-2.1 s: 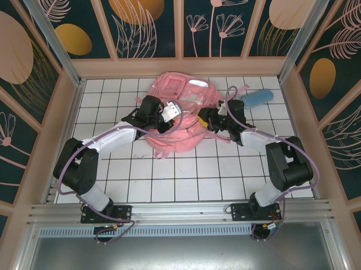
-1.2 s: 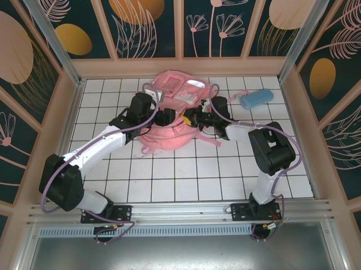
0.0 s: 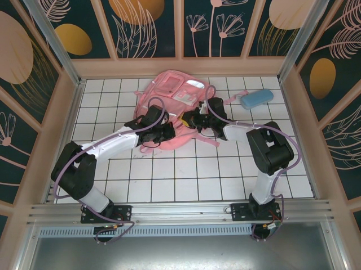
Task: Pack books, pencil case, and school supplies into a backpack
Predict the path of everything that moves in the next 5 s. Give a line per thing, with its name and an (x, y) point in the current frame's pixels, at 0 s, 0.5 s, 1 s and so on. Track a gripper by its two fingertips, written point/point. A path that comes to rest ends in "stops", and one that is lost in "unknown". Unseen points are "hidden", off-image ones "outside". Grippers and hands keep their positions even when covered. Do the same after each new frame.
pink backpack: (173, 109) (174, 109) (176, 110) (177, 110) (177, 110) (181, 110) (184, 110) (185, 110) stops
robot's left gripper: (166, 129)/(167, 129) (162, 129)/(163, 129) (142, 126)/(142, 126) (142, 128)/(149, 126) (147, 132)/(152, 131) (148, 125)/(148, 125) (150, 117)/(150, 117) (145, 122)/(151, 121) (142, 122)/(150, 120) (143, 122)/(151, 120) (148, 122)/(158, 122)
robot's right gripper: (180, 117)/(181, 117) (182, 117)/(183, 118) (191, 117)/(191, 118) (192, 117)/(193, 117) (193, 117)/(193, 118) (199, 114)/(200, 115) (201, 112)/(205, 118) (201, 115)/(208, 121) (184, 120)/(189, 128) (186, 122)/(188, 127) (195, 112)/(196, 112)

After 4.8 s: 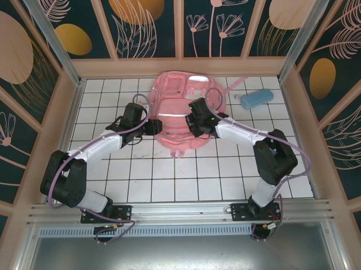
light blue pencil case: (257, 98) (257, 98) (257, 98) (257, 98) (257, 98) (257, 98) (257, 98) (257, 98) (257, 98) (257, 98) (246, 104)
robot's left gripper: (145, 123)/(154, 121) (156, 123)/(165, 123) (164, 127)/(171, 128) (169, 127)/(174, 127) (170, 126)/(170, 126) (153, 120)/(154, 120) (130, 120)/(130, 120) (125, 123)/(132, 121) (126, 112)/(142, 108) (128, 111)/(147, 106) (145, 103)/(164, 105)
robot's right gripper: (190, 121)/(190, 122) (198, 109)/(199, 110) (199, 109)/(199, 109) (198, 109)/(199, 109) (199, 109)/(199, 109) (202, 108)/(202, 109) (192, 111)/(193, 111) (189, 105)/(196, 113) (240, 93)/(253, 106) (249, 86)/(263, 97) (239, 99)/(253, 103)

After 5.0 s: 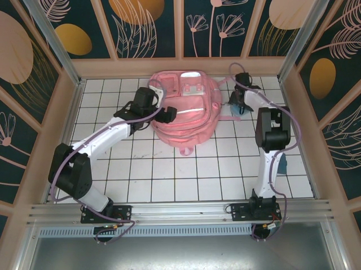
light blue pencil case: (245, 105) (229, 125) (229, 125) (228, 125) (228, 125) (228, 124) (225, 119) (220, 111) (212, 109) (203, 110) (194, 110)
robot's left gripper: (148, 104)/(166, 106) (164, 112)/(178, 121) (170, 114)/(178, 124) (172, 107)/(178, 116) (173, 111)/(179, 121) (176, 115)/(177, 117) (172, 104)/(172, 105) (171, 100)/(171, 100) (170, 96)/(171, 96) stops
robot's right gripper: (237, 101)/(251, 105) (224, 121)/(240, 124) (223, 125)/(238, 133) (222, 125)/(236, 135) (223, 124)/(236, 134) (223, 124)/(236, 135) (223, 128)/(233, 136) (221, 121)/(229, 125) (194, 123)/(202, 126) (190, 112)/(204, 118) (194, 121)/(200, 123)

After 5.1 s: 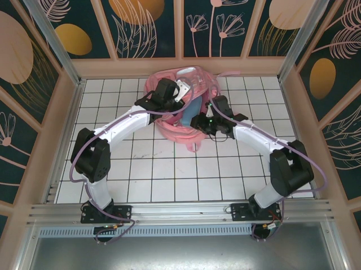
pink backpack: (183, 104) (183, 104) (183, 102) (186, 104) (189, 105) (191, 105) (191, 105) (192, 104) (194, 102) (197, 101) (198, 100)
light blue pencil case: (192, 110) (192, 108) (193, 97) hidden hidden hidden hidden hidden hidden hidden hidden
robot's left gripper: (171, 95)/(171, 95) (171, 96)/(172, 96) (175, 96)/(176, 96) (187, 101)/(188, 101) (195, 93)/(203, 94) (175, 103)/(186, 110) (181, 114)/(189, 123) (187, 113)/(187, 114) (190, 102)/(191, 102) (192, 99)/(192, 99) (191, 97)/(192, 97)
robot's right gripper: (192, 123)/(196, 124) (193, 121)/(195, 122) (197, 107)/(199, 108) (214, 116)/(222, 121) (202, 124)/(213, 128) (218, 116)/(231, 125) (220, 116)/(233, 127) (222, 117)/(234, 127) (213, 120)/(223, 121) (198, 123)/(204, 123) (197, 116)/(202, 116)

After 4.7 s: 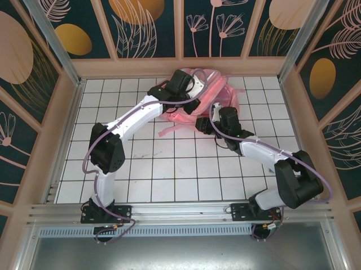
robot's left gripper: (191, 98)/(191, 98) (192, 98)/(193, 98) (192, 98)/(193, 99) (195, 97)/(196, 97) (195, 99)/(195, 99) (195, 99)/(196, 99) (196, 99)/(197, 100) (197, 99)/(198, 99) (203, 100)/(203, 100) stops
robot's right gripper: (197, 120)/(202, 120) (197, 117)/(203, 117) (199, 117)/(203, 117) (207, 116)/(209, 116) (220, 116)/(226, 116) (206, 119)/(212, 118) (204, 119)/(208, 120) (206, 117)/(211, 117) (207, 123)/(214, 123) (212, 119)/(215, 119) (216, 121)/(220, 121)

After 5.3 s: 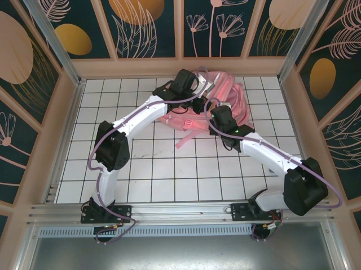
pink backpack: (205, 102) (206, 102) (202, 103) (194, 104) (193, 104) (192, 104) (192, 104) (191, 103) (191, 103) (189, 104) (184, 106)
robot's left gripper: (205, 100)/(206, 101) (206, 100)/(206, 100) (189, 100)/(198, 103) (168, 116)/(174, 111) (173, 117)/(176, 111) (175, 115)/(175, 114) (173, 113)/(173, 112) (174, 110)/(175, 110) (174, 110)/(174, 110) (171, 110)/(172, 110) (145, 116)/(149, 110)
robot's right gripper: (217, 121)/(219, 121) (222, 119)/(222, 119) (218, 123)/(218, 123) (195, 123)/(195, 123) (192, 123)/(192, 123) (197, 123)/(198, 123) (193, 124)/(200, 122) (188, 124)/(192, 124) (191, 125)/(192, 125) (211, 121)/(212, 121) (193, 125)/(193, 125)

